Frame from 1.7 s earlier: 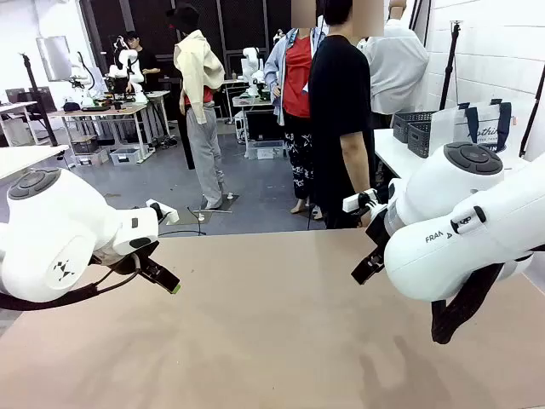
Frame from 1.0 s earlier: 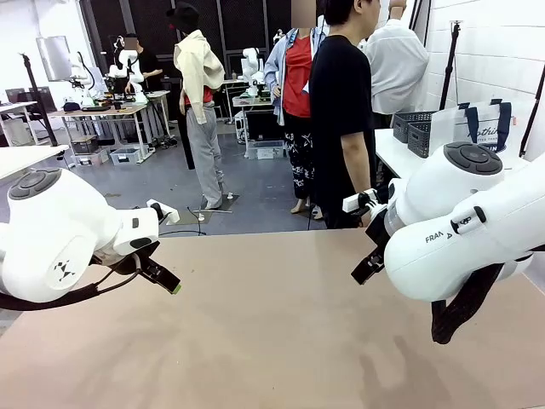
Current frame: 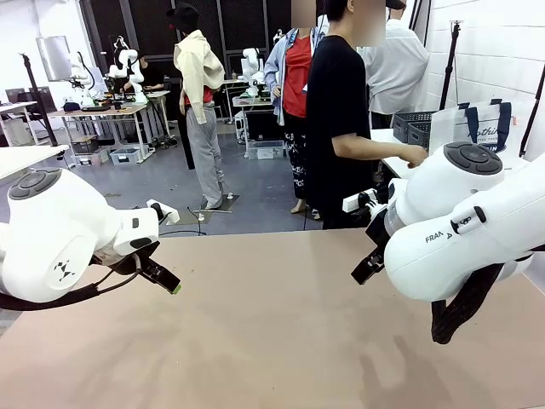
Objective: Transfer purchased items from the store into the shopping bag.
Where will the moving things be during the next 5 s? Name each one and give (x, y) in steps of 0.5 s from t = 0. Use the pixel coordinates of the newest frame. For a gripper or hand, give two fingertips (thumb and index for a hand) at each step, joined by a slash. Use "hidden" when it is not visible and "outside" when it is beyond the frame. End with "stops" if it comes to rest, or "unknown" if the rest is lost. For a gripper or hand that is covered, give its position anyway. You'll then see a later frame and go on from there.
translucent tote bag with navy handles: (473, 138) (469, 137) (466, 136) (452, 131) (418, 128) (367, 165) (317, 202) (298, 227) (279, 252) stops
hand on the left: (425, 154)/(422, 165) (422, 148)/(420, 161) (420, 142)/(417, 157) (404, 133)/(408, 147) (368, 128)/(383, 137) (331, 145)/(338, 158) (295, 163)/(293, 178) (278, 180)/(274, 198) (261, 198)/(255, 217) (264, 193)/(260, 211) (268, 188)/(265, 206)
hand on the right: outside outside outside (383, 145)/(384, 156) (369, 132)/(377, 145) (348, 156)/(354, 170) (328, 179)/(331, 196) (320, 210)/(325, 233) (312, 241)/(319, 270) (329, 228)/(336, 248) (346, 216)/(352, 226)

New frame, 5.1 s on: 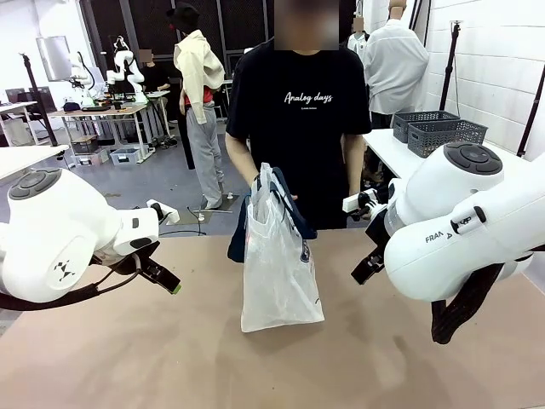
hand on the left: (269, 187)/(266, 204) (288, 203)/(286, 218) (308, 218)/(306, 231) (327, 221)/(325, 230) (364, 195)/(365, 205) (386, 181)/(384, 192) (396, 173)/(393, 184) (399, 169)/(396, 179) (400, 168)/(397, 178) (402, 166)/(399, 177) (407, 153)/(403, 165)
hand on the right: (349, 213)/(355, 222) (343, 191)/(348, 201) (338, 170)/(341, 180) (334, 164)/(340, 175) outside outside (395, 136)/(394, 147) (412, 125)/(411, 139) (420, 125)/(421, 132) (418, 125)/(420, 132) (414, 123)/(417, 130)

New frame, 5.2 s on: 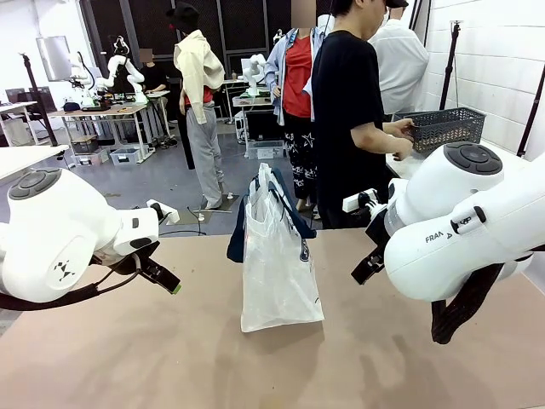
dark gray plastic basket: (444, 130) (439, 135) (435, 143) (441, 152) (439, 167) (439, 180) (445, 204) (448, 228) (450, 246) (450, 250) (450, 251)
brown spiral notebook: hidden hidden hidden hidden hidden (436, 195) (442, 219) (439, 242) (438, 255) (437, 259) (437, 260)
black stapler: hidden hidden hidden hidden hidden hidden (446, 208) (450, 227) (450, 242) stops
yellow stick-shaped tool: hidden hidden hidden hidden hidden hidden (418, 204) (418, 221) (416, 233) (415, 237) (415, 238)
black cord with pink-red piece: hidden hidden hidden hidden hidden hidden (474, 231) (477, 255) (483, 274) (483, 279) (483, 279)
hand on the left: (410, 145)/(405, 158) (411, 125)/(424, 143) (405, 129)/(419, 145) (399, 136)/(414, 152) (370, 147)/(381, 162) (380, 157)/(389, 179) (391, 166)/(392, 189) (393, 181)/(391, 205) (390, 196)/(389, 217) (388, 195)/(383, 214) (389, 191)/(383, 208)
hand on the right: (412, 121)/(415, 128) (400, 123)/(406, 130) (398, 127)/(404, 132) (398, 130)/(400, 138) outside (396, 153)/(405, 163) (407, 165)/(422, 176) (415, 179)/(430, 193) (412, 192)/(430, 207) (409, 183)/(416, 199) (414, 192)/(418, 206)
robot's left gripper: (176, 291)/(150, 275) (176, 291)/(150, 275) (176, 291)/(150, 275) (182, 289)/(154, 273) (211, 243)/(175, 240) (237, 213)/(200, 215) (238, 208)/(200, 214) (254, 194)/(215, 206) (262, 189)/(224, 203) (263, 190)/(226, 203) (259, 216)/(228, 225)
robot's right gripper: (385, 261)/(357, 281) (385, 261)/(357, 281) (385, 261)/(357, 281) (379, 257)/(350, 277) (375, 212)/(339, 224) (354, 159)/(317, 166) (349, 159)/(312, 166) (321, 160)/(287, 161) (305, 167)/(272, 168) (301, 182)/(268, 183) (293, 192)/(267, 194)

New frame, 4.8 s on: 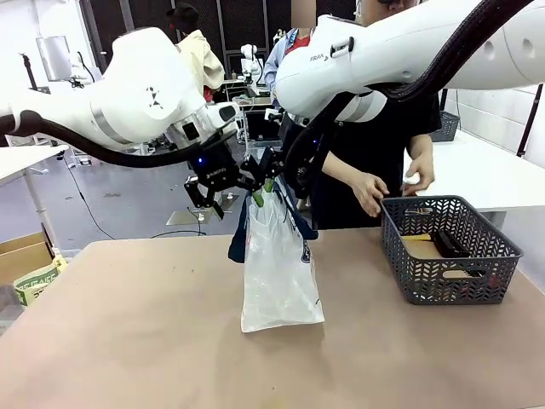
translucent tote bag with navy handles: (278, 255) (280, 252) (280, 249) (279, 247) (279, 244) stops
brown spiral notebook: (437, 260) (437, 260) (437, 255) (436, 241) (435, 228) (425, 188) (376, 146) (325, 132) (296, 120) (268, 108) (274, 128)
black stapler: (450, 245) (450, 245) (447, 242) (438, 234) (429, 226) (423, 222) hidden hidden hidden hidden hidden
yellow stick-shaped tool: (415, 238) (415, 238) (415, 238) (415, 238) (415, 238) (415, 238) (415, 238) (416, 232) (425, 220) (435, 208) hidden
white marker with blue cap: hidden hidden hidden hidden hidden (425, 258) (425, 258) (425, 254) (428, 235) (430, 216) hidden
hand on the left: (387, 192)/(380, 210) (392, 189)/(387, 204) (393, 188)/(391, 200) (388, 190)/(390, 201) (383, 192)/(389, 203) (381, 177)/(390, 188) (353, 147)/(363, 157) (310, 128)/(325, 139) (278, 118)/(294, 129) (247, 108)/(263, 118) (251, 110)/(262, 133)
hand on the right: (407, 175)/(405, 191) (424, 219)/(438, 229) (435, 239)/(457, 245) (439, 222)/(457, 227) (443, 205)/(457, 209) (445, 166)/(445, 174) (426, 184)/(422, 196) (409, 229)/(412, 240) (417, 218)/(425, 228) (424, 206)/(437, 215) (413, 178)/(418, 189)
robot's left gripper: (262, 205)/(225, 217) (252, 220)/(232, 225) (226, 227)/(223, 228) (213, 227)/(213, 227) (207, 229)/(206, 229) (207, 227)/(207, 227) (207, 227)/(207, 227) (207, 227)/(207, 227) (207, 228)/(207, 228) (212, 226)/(211, 226) (217, 224)/(216, 224)
robot's right gripper: (299, 188)/(267, 190) (289, 201)/(274, 202) (322, 208)/(321, 208) (342, 203)/(341, 203) (350, 205)/(349, 205) (349, 205)/(349, 205) (349, 205)/(349, 205) (349, 205)/(349, 205) (349, 205)/(349, 205) (351, 204)/(350, 204) (354, 202)/(353, 202)

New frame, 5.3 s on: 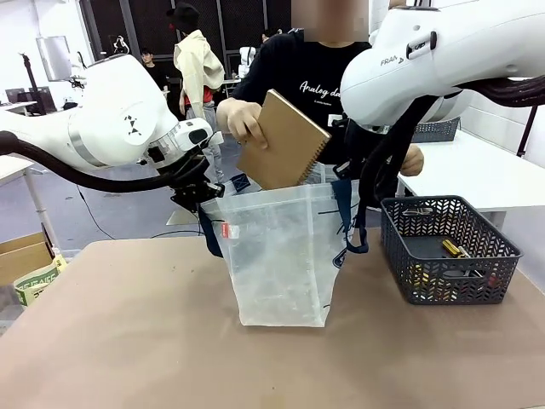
brown spiral notebook: (283, 144) (287, 181) (286, 230) (285, 272) (285, 282) stops
black stapler: hidden (281, 147) (280, 191) (282, 244) (291, 297) stops
yellow stick-shaped tool: hidden (405, 157) hidden hidden (304, 166) (277, 261) (275, 294) (274, 301) stops
white marker with blue cap: hidden hidden hidden hidden (303, 185) (278, 274) hidden hidden hidden hidden hidden
black cord with pink-red piece: (483, 279) (483, 279) (483, 279) (483, 279) (483, 279) (483, 279) (483, 279) (475, 269) (465, 256) (456, 244) (448, 211)
hand on the left: (260, 113)/(266, 146) (269, 135)/(273, 173) (274, 164)/(266, 192) (278, 180)/(261, 200) (279, 143)/(266, 160) (312, 148)/(315, 161) (399, 224)/(418, 230) (417, 245)/(437, 249) (419, 252)/(434, 256) (420, 260)/(432, 263) (397, 218)/(407, 224)
hand on the right: (403, 158)/(402, 171) (405, 157)/(402, 170) (403, 158)/(400, 171) (381, 148)/(378, 162) (300, 134)/(300, 152) (311, 187)/(326, 202) (426, 241)/(447, 255) (449, 246)/(470, 257) (449, 239)/(470, 247) (449, 232)/(469, 238) (441, 203)/(458, 211)

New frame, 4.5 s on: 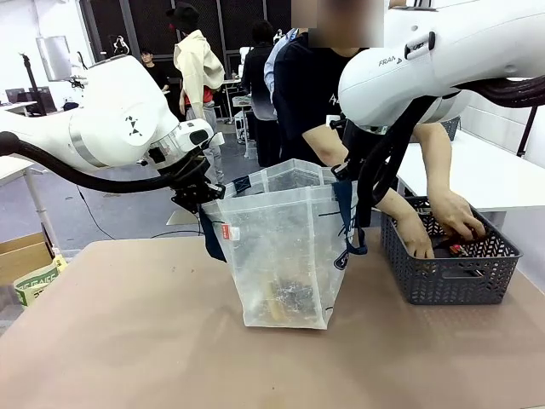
small yellow item: (422, 271) hidden hidden hidden (284, 200) (291, 282) stops
black cord with pink-red piece: (456, 244) (448, 211) (441, 178) (393, 149) (313, 128) (302, 156) (299, 209) (297, 261) (295, 292) stops
hand on the left: (420, 260)/(432, 263) (397, 218)/(407, 224) (373, 177)/(381, 185) (329, 143)/(331, 155) (278, 167)/(269, 177) (275, 129)/(270, 142) (294, 139)/(290, 150) (313, 149)/(309, 157) (348, 176)/(350, 180) (397, 221)/(411, 220) (401, 231)/(411, 231)
hand on the right: (449, 232)/(469, 238) (441, 203)/(458, 211) (433, 175)/(446, 184) (395, 145)/(397, 157) (327, 127)/(326, 139) (311, 145)/(324, 153) (344, 165)/(358, 174) (377, 185)/(392, 195) (405, 210)/(418, 219) (423, 236)/(433, 244) (429, 247)/(446, 252)

